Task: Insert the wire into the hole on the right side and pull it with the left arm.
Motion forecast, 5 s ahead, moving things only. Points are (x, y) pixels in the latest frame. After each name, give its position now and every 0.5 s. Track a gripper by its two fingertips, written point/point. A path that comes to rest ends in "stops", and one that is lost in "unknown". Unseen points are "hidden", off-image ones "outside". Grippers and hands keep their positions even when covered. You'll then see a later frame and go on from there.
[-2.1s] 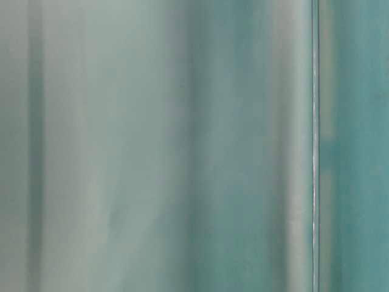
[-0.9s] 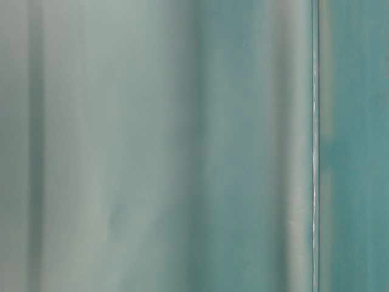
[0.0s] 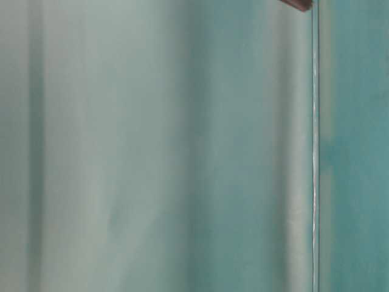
thin white wire: hidden hidden hidden hidden hidden hidden hidden hidden hidden (337, 73) (309, 61)
right gripper: (308, 7)/(334, 0) (354, 25)/(382, 1) (379, 43)/(388, 15) (383, 55)/(388, 27) (387, 67)/(388, 39) (388, 76)/(388, 49) (388, 73)/(388, 60) (388, 68)/(388, 66) (388, 72)/(388, 69) (336, 65)/(340, 62) (307, 55)/(311, 51)
left gripper: outside (332, 291)/(353, 291) (360, 284)/(380, 291) (361, 283)/(381, 291) (362, 283)/(382, 291) (363, 282)/(383, 291) (362, 282)/(383, 291) (363, 282)/(383, 291) (353, 280)/(373, 291) (303, 276)/(321, 291) (271, 274)/(290, 291)

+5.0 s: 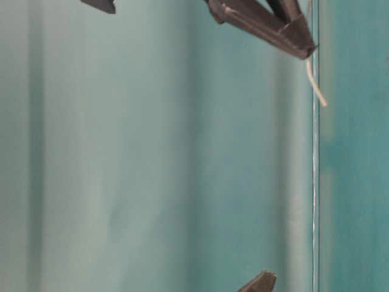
thin white wire: (309, 61) (321, 51) (370, 52) hidden hidden hidden hidden hidden hidden hidden hidden
right gripper: (307, 55)/(311, 52) (318, 27)/(323, 24) (368, 21)/(372, 17) outside outside outside outside outside outside outside outside
left gripper: (270, 274)/(289, 291) (305, 272)/(324, 291) (370, 256)/(377, 285) outside outside outside outside outside outside outside outside

